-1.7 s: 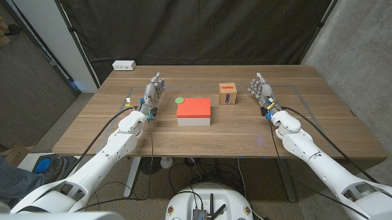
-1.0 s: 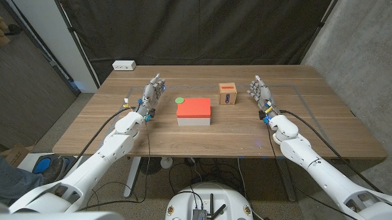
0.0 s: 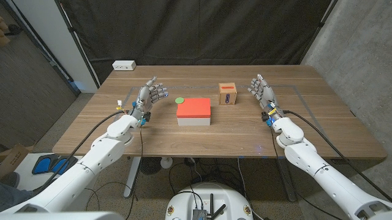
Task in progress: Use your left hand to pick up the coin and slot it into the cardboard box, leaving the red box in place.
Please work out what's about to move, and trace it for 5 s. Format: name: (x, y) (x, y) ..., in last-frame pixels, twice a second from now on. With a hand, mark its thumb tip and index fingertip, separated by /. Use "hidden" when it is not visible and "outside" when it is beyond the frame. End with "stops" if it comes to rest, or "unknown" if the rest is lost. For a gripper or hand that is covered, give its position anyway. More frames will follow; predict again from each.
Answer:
left robot hand: (156, 77)/(162, 84) (156, 81)/(160, 88) (155, 85)/(158, 92) (155, 92)/(157, 96) (157, 97)/(158, 99) (158, 100)/(159, 103) (159, 100)/(160, 104) (161, 99)/(162, 103) (165, 97)/(167, 102) (171, 97)/(173, 101) (175, 98)/(176, 101)
right robot hand: (258, 75)/(253, 79) (258, 75)/(253, 79) (258, 76)/(253, 79) (258, 77)/(254, 80) (257, 79)/(254, 82) (256, 82)/(253, 85) (255, 84)/(253, 87) (255, 85)/(253, 87) (256, 87)/(254, 88) stops

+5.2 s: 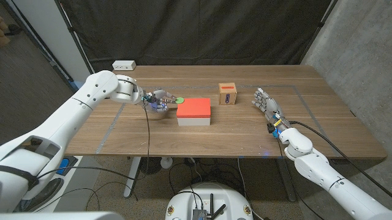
green coin: (179, 100) (179, 100) (179, 100) (181, 99) (181, 99) (177, 96) (173, 92) (173, 87) (178, 81) (182, 74) (189, 70)
left robot hand: (176, 98)/(176, 101) (178, 99)/(177, 101) (178, 100)/(177, 102) (178, 99)/(178, 102) (179, 99)/(178, 100) (175, 96)/(175, 98) (171, 93)/(170, 94) (171, 88)/(170, 89) (175, 81)/(175, 81) (180, 73)/(179, 72) (187, 68)/(188, 66)
right robot hand: (259, 89)/(256, 91) (260, 89)/(257, 92) (262, 89)/(258, 92) (264, 90)/(259, 93) (264, 90)/(259, 93) (263, 88)/(259, 91) (263, 87)/(258, 89) (263, 87)/(259, 89) (265, 88)/(261, 91) (267, 90)/(263, 92) (269, 92)/(264, 94)

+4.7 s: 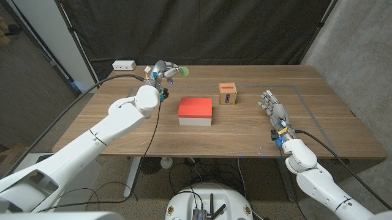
green coin: (184, 71) (193, 68) (203, 65) (210, 64) (215, 64) (219, 67) (222, 72) (224, 76) (225, 79) (226, 81) (227, 82)
left robot hand: (181, 70)/(181, 68) (191, 67)/(192, 65) (202, 64)/(202, 62) (209, 62)/(210, 60) (216, 62)/(214, 60) (219, 66)/(218, 63) (223, 71)/(222, 68) (225, 74)/(224, 72) (226, 76)/(225, 75) (226, 78)/(225, 77) (228, 80)/(227, 78)
right robot hand: (268, 91)/(263, 93) (269, 92)/(265, 94) (271, 94)/(266, 95) (273, 94)/(268, 95) (275, 95)/(270, 96) (275, 96)/(270, 97) (276, 96)/(271, 97) stops

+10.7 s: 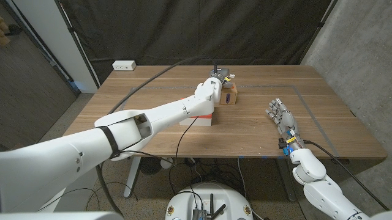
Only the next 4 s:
left robot hand: (230, 86)/(227, 82) (230, 85)/(226, 80) (230, 83)/(225, 78) (226, 82)/(221, 76) (217, 81)/(213, 76) (209, 80)/(204, 75) (199, 81)/(193, 76) (185, 84)/(178, 78) (170, 84)/(166, 81)
right robot hand: (277, 99)/(273, 101) (277, 98)/(272, 100) (276, 98)/(272, 99) (275, 97)/(271, 98) (271, 95)/(267, 96) (267, 93)/(264, 94) (263, 92)/(260, 92) (259, 90)/(254, 91) (258, 89)/(253, 90)

